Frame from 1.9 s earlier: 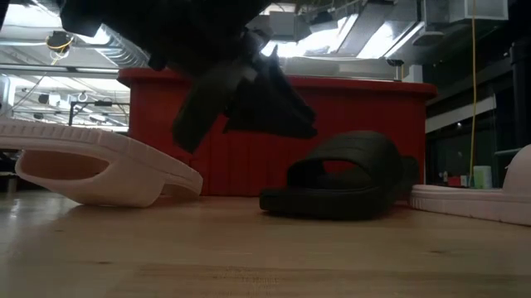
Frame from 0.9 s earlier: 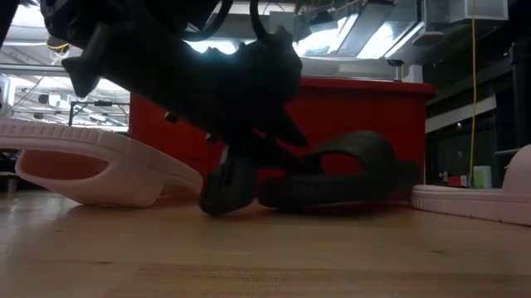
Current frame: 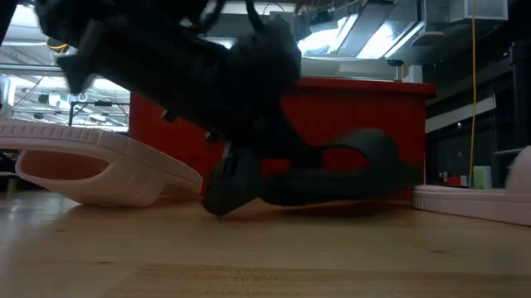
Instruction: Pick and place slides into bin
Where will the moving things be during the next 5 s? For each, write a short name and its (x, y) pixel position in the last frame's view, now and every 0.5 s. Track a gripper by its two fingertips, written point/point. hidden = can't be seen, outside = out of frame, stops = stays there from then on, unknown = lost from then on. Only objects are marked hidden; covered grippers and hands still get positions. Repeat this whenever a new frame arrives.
black slide sandal: (342, 171) (324, 101) (305, 30) (319, 7) (330, 2) hidden hidden hidden (365, 1) hidden hidden
robot's left gripper: (308, 145)/(308, 145) (291, 43)/(291, 43) outside outside outside outside outside outside outside outside outside

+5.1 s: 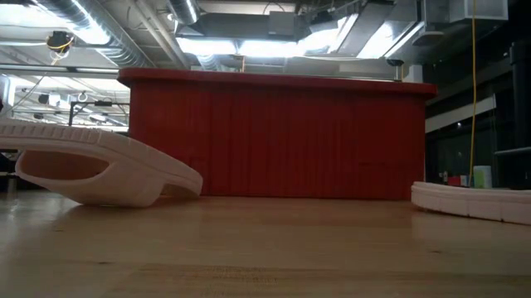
black slide sandal: hidden hidden (302, 12) (294, 46) hidden hidden hidden hidden hidden hidden hidden
robot's right gripper: outside outside outside (286, 33)/(286, 32) (289, 81)/(289, 81) (287, 107)/(288, 106) (298, 125)/(298, 124) (300, 127)/(300, 126) (304, 132)/(305, 131) (305, 143)/(307, 140) (303, 145)/(305, 140)

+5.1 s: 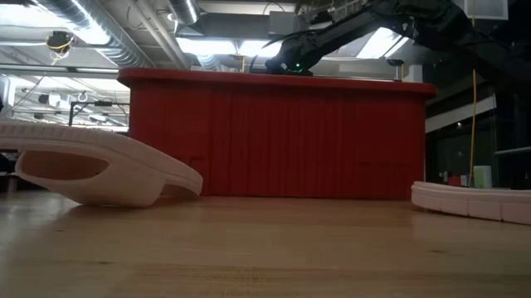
robot's left gripper: outside outside outside outside outside outside outside outside outside (150, 18)/(147, 18) outside
robot's right gripper: (303, 145)/(305, 140) (301, 145)/(303, 140) (300, 148)/(304, 139) (294, 137)/(298, 127) (301, 111)/(302, 103) (306, 88)/(306, 86) (299, 51)/(300, 51) (283, 4)/(284, 4) outside outside outside

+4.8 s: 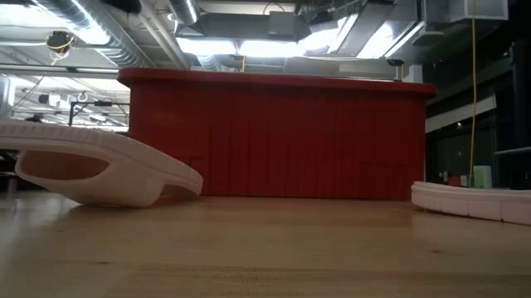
robot's left gripper: (136, 10)/(133, 10) outside outside outside outside outside outside outside outside (36, 54)/outside (13, 89)/outside

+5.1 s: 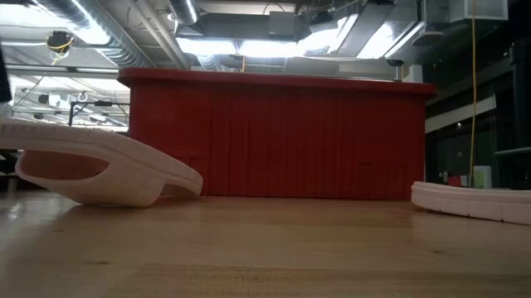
pink slide sandal: (95, 162) (95, 162) (95, 162) (95, 162) (95, 162) (95, 162) (95, 162) (97, 162) (100, 161) (103, 161) (116, 118)
robot's left gripper: (3, 101)/outside (12, 104)/outside (14, 66)/outside (22, 65)/outside outside (14, 83)/outside (24, 89)/outside (34, 115)/outside (44, 127)/outside (65, 127)/(42, 152) (62, 94)/(56, 99)

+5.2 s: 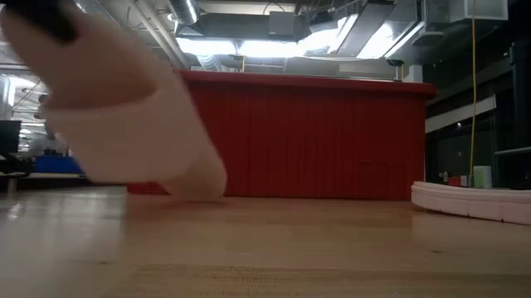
pink slide sandal: (121, 101) (245, 58) (297, 12) (315, 4) (290, 4) (299, 2) (297, 1) (292, 1) (285, 0) (274, 0) (264, 1)
robot's left gripper: (81, 38)/(74, 41) outside outside outside outside outside outside outside outside outside outside

